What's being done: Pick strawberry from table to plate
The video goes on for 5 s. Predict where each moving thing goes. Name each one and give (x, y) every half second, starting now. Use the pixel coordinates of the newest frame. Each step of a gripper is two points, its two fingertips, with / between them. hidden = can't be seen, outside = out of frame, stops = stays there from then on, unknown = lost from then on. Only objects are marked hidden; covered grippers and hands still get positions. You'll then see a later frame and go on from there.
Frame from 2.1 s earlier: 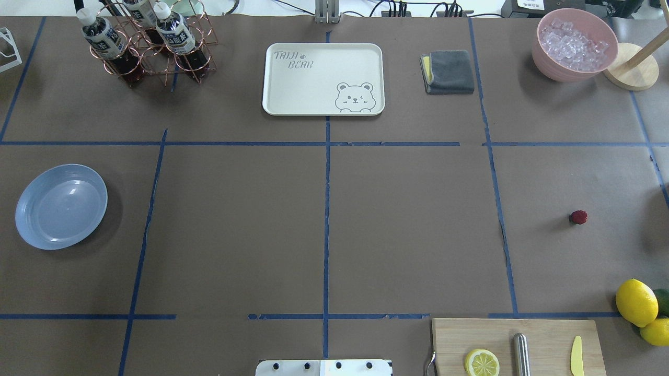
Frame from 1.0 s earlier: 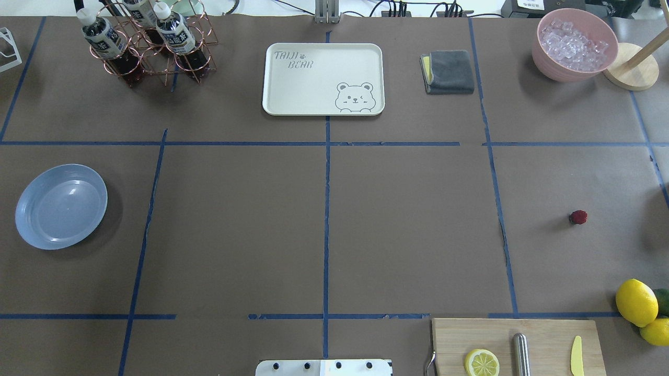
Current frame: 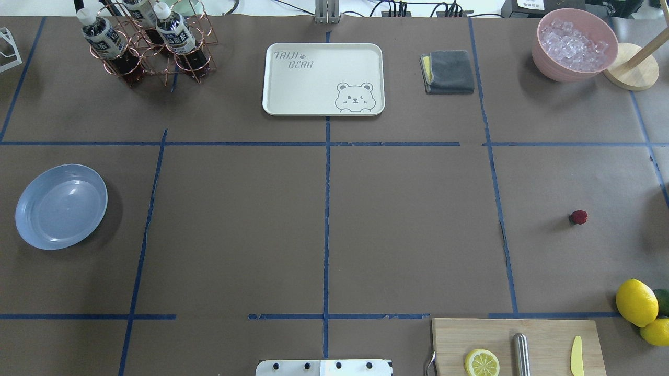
blue plate: (62, 207) (62, 207) (62, 207) (62, 207) (62, 207) (62, 207) (71, 207) (148, 205) (259, 203) (333, 212) (333, 207)
robot's left gripper: outside outside outside/(20, 197) (4, 197)/(33, 202) (13, 198)/(39, 203) (20, 198)/(44, 203) (37, 200)/(40, 200) (77, 182)/(79, 182) (213, 192)/(215, 191) (289, 218)/(290, 218) (292, 212)/(294, 212)

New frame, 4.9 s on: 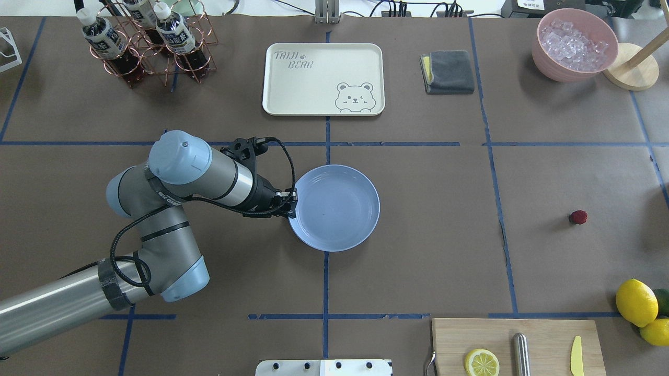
red strawberry: (578, 217) (578, 217) (578, 217) (578, 217) (578, 217) (578, 217) (578, 217) (578, 217) (578, 217) (576, 217) (561, 212)
robot's left gripper: (292, 214)/(294, 213) (291, 211)/(293, 211) (281, 204)/(295, 201) (273, 189)/(292, 183) stops
robot's right gripper: outside outside outside (621, 174)/(656, 171) (569, 195)/(607, 196) (560, 205)/(597, 205) (556, 212)/(589, 210) (561, 215)/(580, 214) (563, 217)/(581, 216) (566, 218)/(581, 217) (558, 212)/(571, 211)

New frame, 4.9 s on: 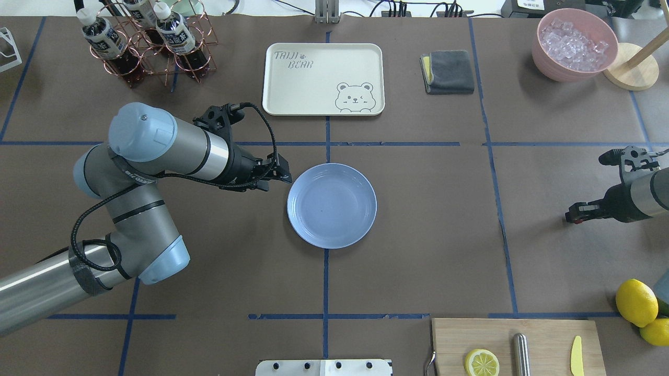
red strawberry: (576, 217) (515, 196) (429, 193) (352, 199) hidden hidden hidden hidden hidden hidden (331, 205)
robot's left gripper: (269, 186)/(291, 179) (259, 184)/(280, 176) (206, 167)/(227, 163) (115, 153)/(137, 155) (69, 149)/(91, 152) (65, 149)/(87, 152) (65, 149)/(87, 153) (65, 149)/(87, 152) (65, 149)/(87, 152) (65, 149)/(87, 152) (57, 149)/(80, 153)
robot's right gripper: (563, 215)/(576, 215) (517, 195)/(529, 197) (413, 184)/(427, 188) (340, 198)/(354, 203) (323, 197)/(336, 203) (322, 202)/(335, 208) (323, 203)/(336, 208) (324, 203)/(337, 208) (325, 203)/(338, 208) (320, 201)/(342, 210) (317, 183)/(353, 199)

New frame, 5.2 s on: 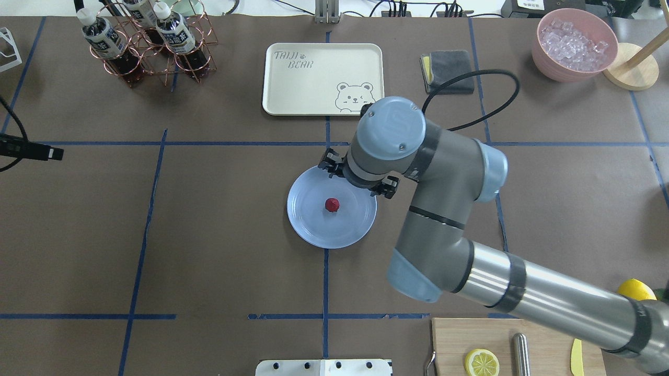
robot's left gripper: (39, 148)/(61, 154) outside outside outside outside outside outside outside outside outside outside
robot's right gripper: (334, 176)/(372, 192) (480, 160)/(524, 166) (662, 154)/outside outside outside stops

